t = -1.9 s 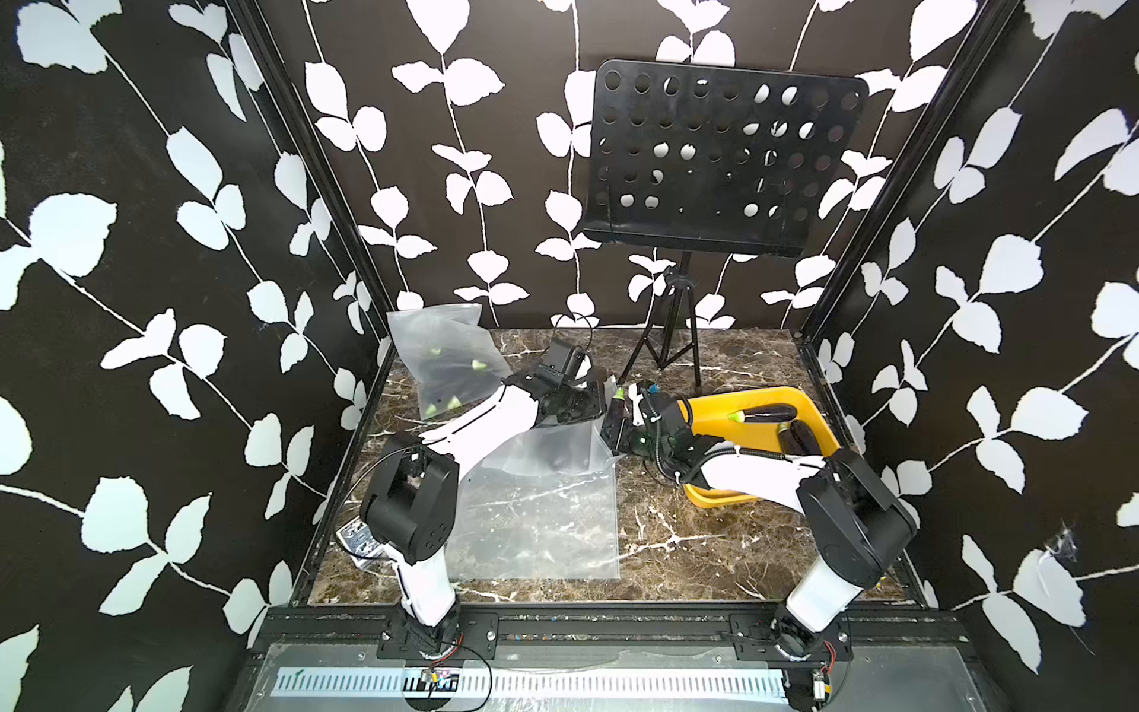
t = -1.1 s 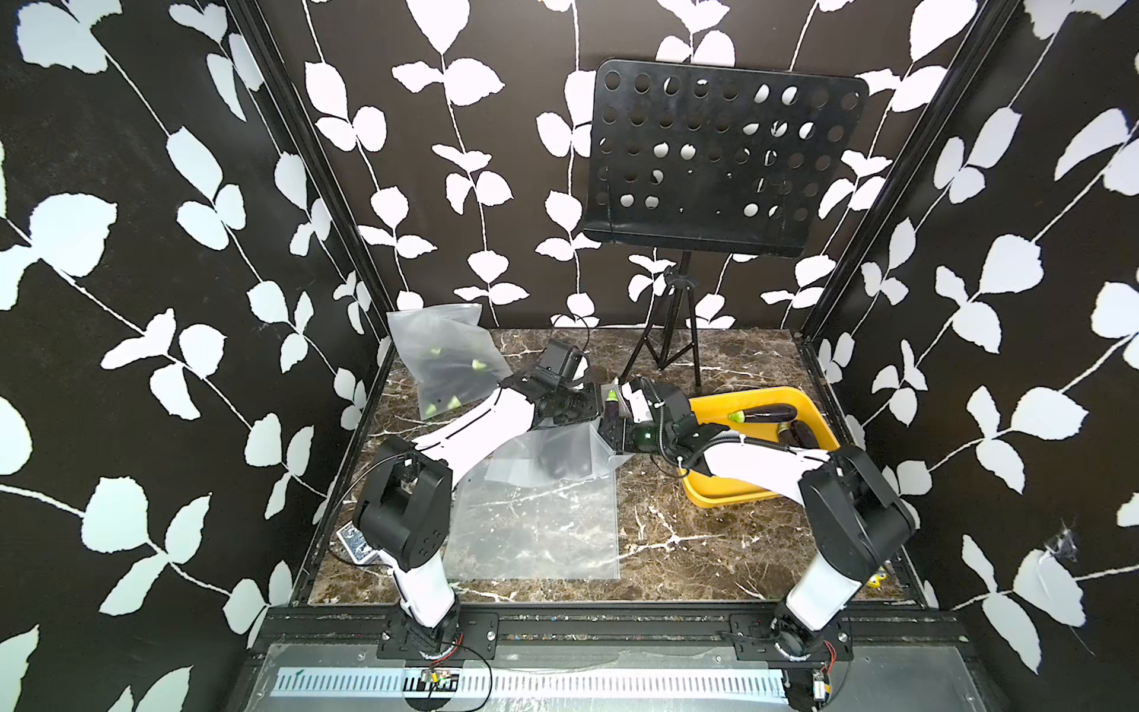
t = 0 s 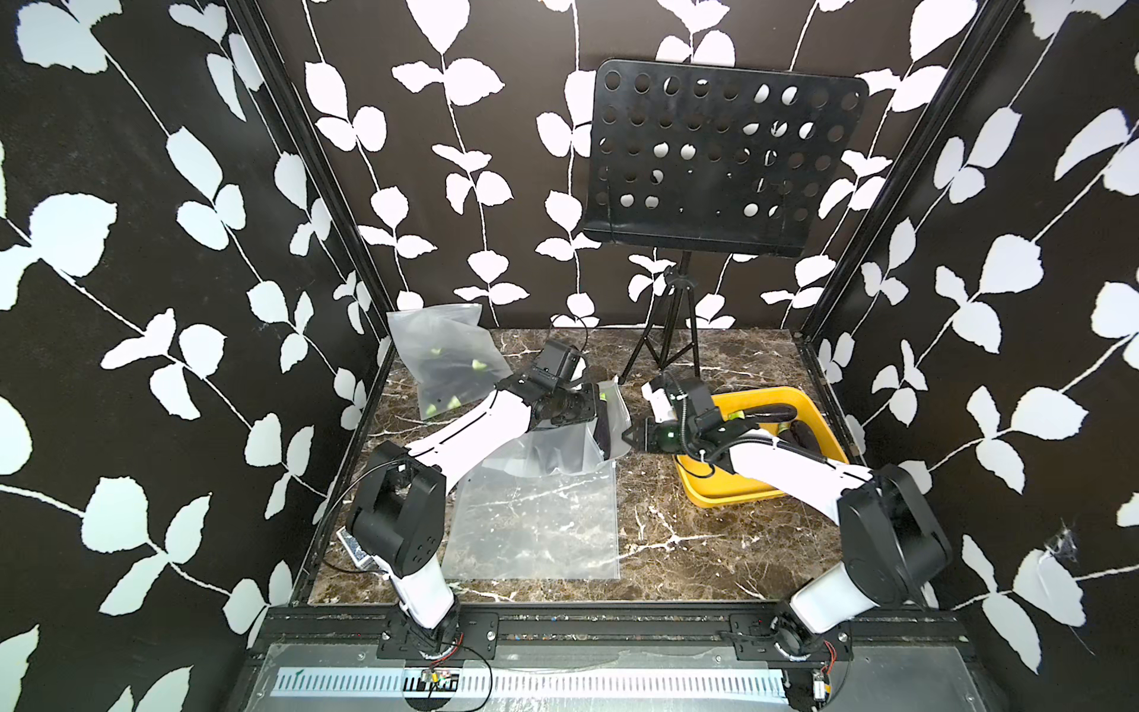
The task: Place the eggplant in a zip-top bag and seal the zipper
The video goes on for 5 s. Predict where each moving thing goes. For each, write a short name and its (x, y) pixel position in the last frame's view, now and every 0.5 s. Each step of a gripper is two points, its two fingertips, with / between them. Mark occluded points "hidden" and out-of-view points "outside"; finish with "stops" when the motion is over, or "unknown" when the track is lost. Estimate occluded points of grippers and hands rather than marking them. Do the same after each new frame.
dark purple eggplant: (603, 425) (603, 425) (582, 436) (561, 447) (539, 457) stops
dark purple eggplant: (788, 445) (788, 445) hidden hidden hidden (788, 445) hidden (780, 447) (773, 448) (766, 447) (762, 437)
left gripper: (596, 404)/(596, 409) (596, 404)/(596, 409) (594, 407)/(594, 412) (593, 410)/(593, 415) (591, 413)/(591, 418) (610, 415)/(610, 421) stops
right gripper: (621, 433)/(625, 440) (621, 433)/(623, 440) (614, 431)/(616, 438) (607, 430)/(609, 437) (600, 429)/(602, 436) (641, 426)/(643, 435) (723, 418)/(726, 435) (755, 439)/(762, 454) (756, 443)/(770, 454) (756, 445)/(775, 452) (753, 434)/(771, 441)

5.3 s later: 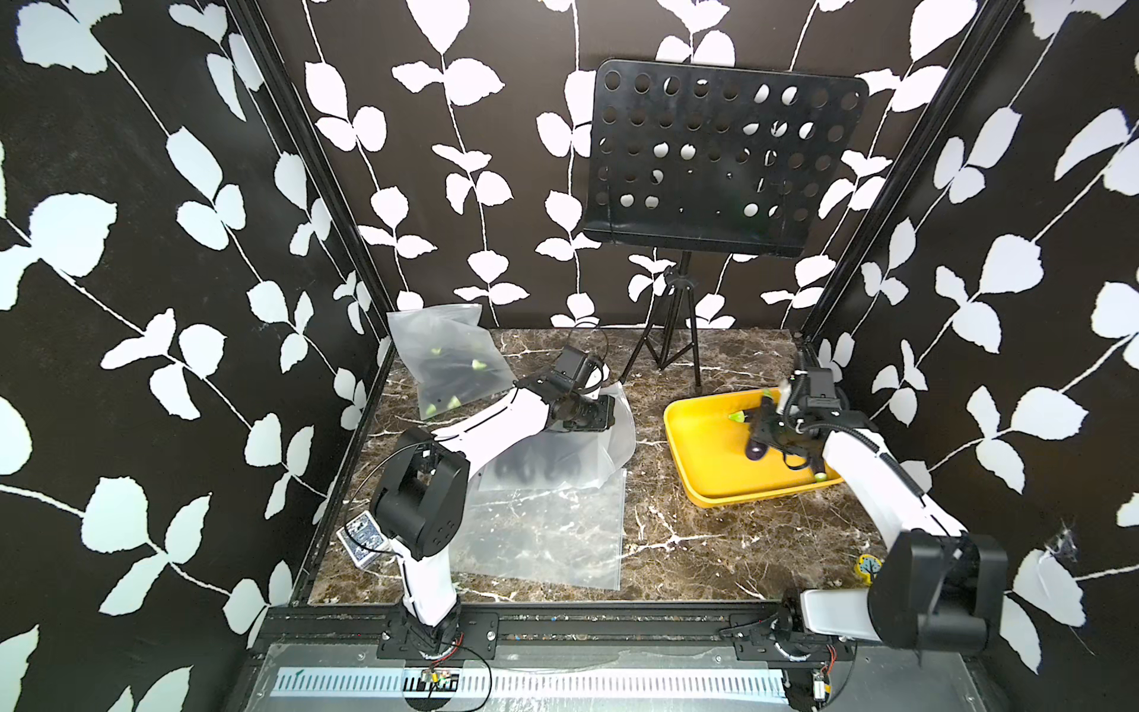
translucent zip-top bag: (555, 445) (559, 443) (559, 443) (560, 440) (559, 438) (559, 438) (559, 438) (558, 437) (569, 427) (567, 414) (542, 419)
empty flat zip-top bag: (537, 523) (537, 523) (537, 523) (537, 523) (537, 523) (537, 523) (537, 523) (537, 523) (550, 525) (569, 529) (569, 529)
dark purple eggplant: (543, 457) (546, 457) (547, 457) (547, 452) (546, 450) (546, 450) (546, 450) (545, 449) (559, 442) (562, 435) (535, 441)
dark purple eggplant: (760, 431) (650, 396) (629, 410) (627, 418) (621, 418) (617, 419) (614, 422) (611, 421) (605, 412) (576, 407) (545, 419)
left gripper: (614, 411)/(614, 417) (619, 405)/(619, 410) (618, 401)/(618, 407) (618, 399)/(618, 405) (614, 401)/(614, 407) (610, 403)/(610, 408) (610, 404)/(610, 409) (608, 404)/(608, 409) (598, 396)/(598, 401) (573, 378)/(573, 384) (558, 371)/(558, 379)
right gripper: (751, 427)/(769, 434) (643, 409)/(652, 416) (624, 422)/(632, 431) (618, 429)/(625, 439) (613, 424)/(620, 436) (618, 412)/(625, 426) (637, 402)/(643, 415) (630, 416)/(635, 425) (619, 404)/(621, 412) (588, 373)/(589, 379) (568, 375)/(570, 380)

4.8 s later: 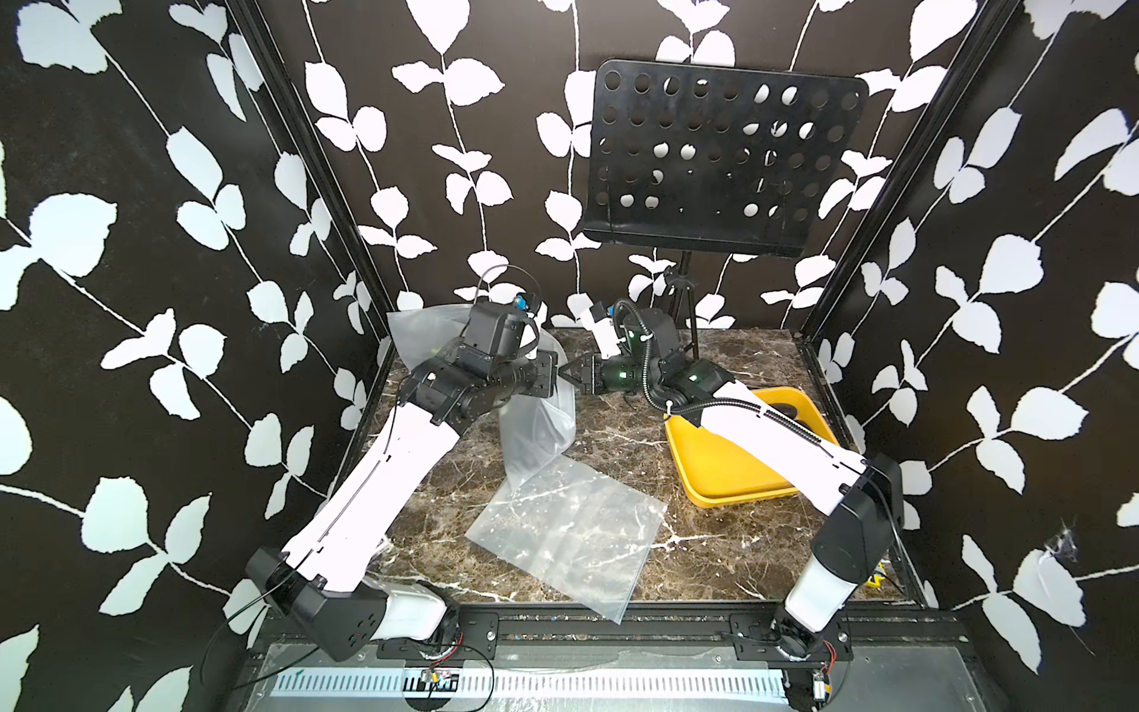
translucent zip-top bag: (537, 417) (548, 424) (559, 431) (569, 438) stops
dark purple eggplant: (532, 440) (538, 442) (544, 444) (550, 447) stops
dark purple eggplant: (541, 418) (552, 421) (562, 424) (573, 427) stops
left gripper: (555, 372)/(555, 377) (562, 370)/(562, 380) (569, 368)/(569, 383) (577, 367)/(577, 386) (577, 361)/(572, 384) (584, 367)/(570, 392) (600, 373)/(572, 391) (601, 371)/(573, 388) (601, 373)/(570, 387) (601, 377)/(567, 388) (612, 379)/(577, 395)
right gripper: (559, 368)/(561, 374) (582, 384)/(584, 390) (605, 401)/(607, 406) (628, 417)/(630, 422) (634, 415)/(636, 420) (635, 414)/(637, 420) (634, 413)/(635, 418) (634, 412)/(635, 417) (636, 412)/(637, 417) (639, 411)/(642, 417) (644, 376)/(655, 399)

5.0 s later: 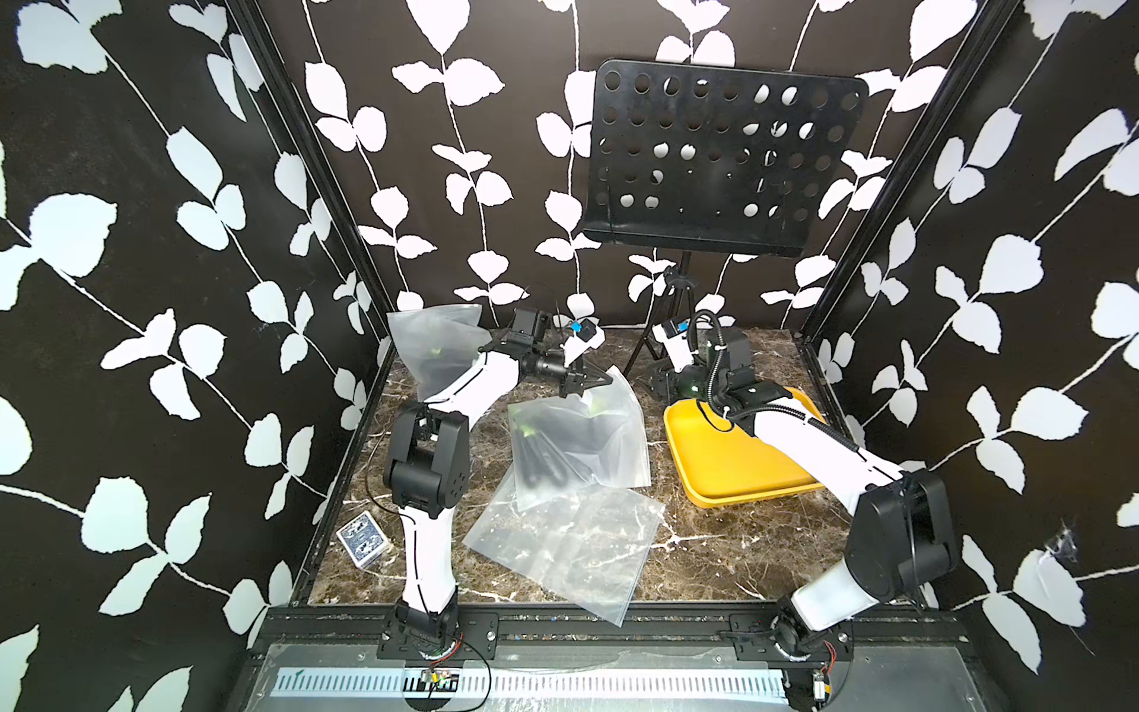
right gripper: (644, 376)/(655, 399) (616, 390)/(641, 409) (625, 367)/(646, 393) (609, 370)/(637, 393) (611, 372)/(637, 393) (612, 376)/(638, 397) stops

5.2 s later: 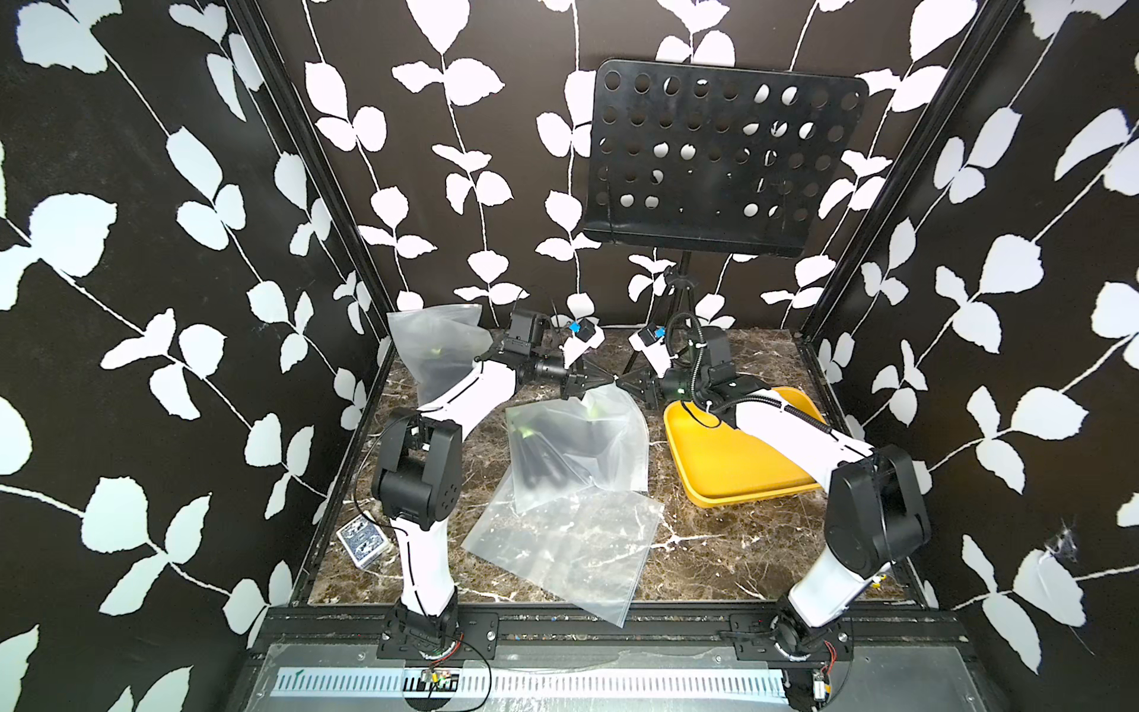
left gripper: (614, 381)/(575, 399) (614, 376)/(577, 395) (608, 370)/(576, 393) (613, 375)/(576, 397) (617, 380)/(577, 399) (618, 380)/(579, 398) (620, 377)/(581, 395) (621, 374)/(582, 393) (621, 372)/(582, 392) (616, 365)/(582, 384) (609, 358)/(586, 374)
right gripper: (616, 383)/(643, 402) (619, 379)/(644, 401) (620, 388)/(648, 407) (618, 385)/(647, 405) (618, 384)/(646, 404) (619, 382)/(647, 403) (623, 380)/(650, 402) (625, 380)/(652, 404) (626, 383)/(653, 406) (628, 390)/(655, 411) (632, 401)/(657, 420)

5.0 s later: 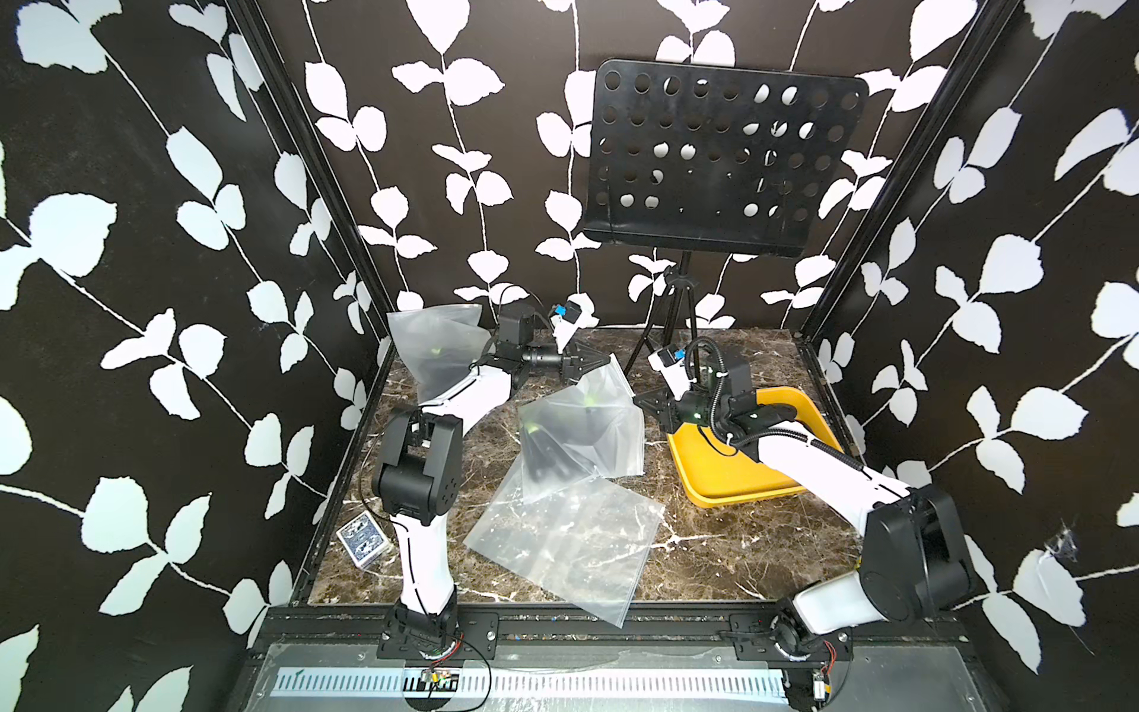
translucent zip-top bag: (580, 431) (582, 428) (581, 426) (580, 425) (579, 424) (573, 411) (569, 382) (555, 365) stops
dark purple eggplant: (559, 443) (559, 443) (558, 443) (557, 443) (556, 441) (552, 434) (553, 415) (545, 399) stops
dark purple eggplant: (577, 424) (577, 421) (575, 419) (573, 418) (572, 417) (570, 411) (568, 393) (555, 378) stops
left gripper: (609, 358)/(586, 374) (606, 354)/(589, 365) (603, 351)/(592, 359) (599, 348)/(594, 355) (598, 345)/(594, 351) (591, 333)/(589, 338) (568, 308)/(566, 313) (528, 298)/(530, 305) (504, 304)/(514, 311) stops
right gripper: (632, 401)/(657, 420) (635, 411)/(660, 428) (639, 425)/(662, 441) (644, 439)/(665, 453) (650, 449)/(669, 459) (640, 420)/(658, 439) (644, 407)/(661, 430) (639, 408)/(655, 431) (628, 413)/(645, 436) stops

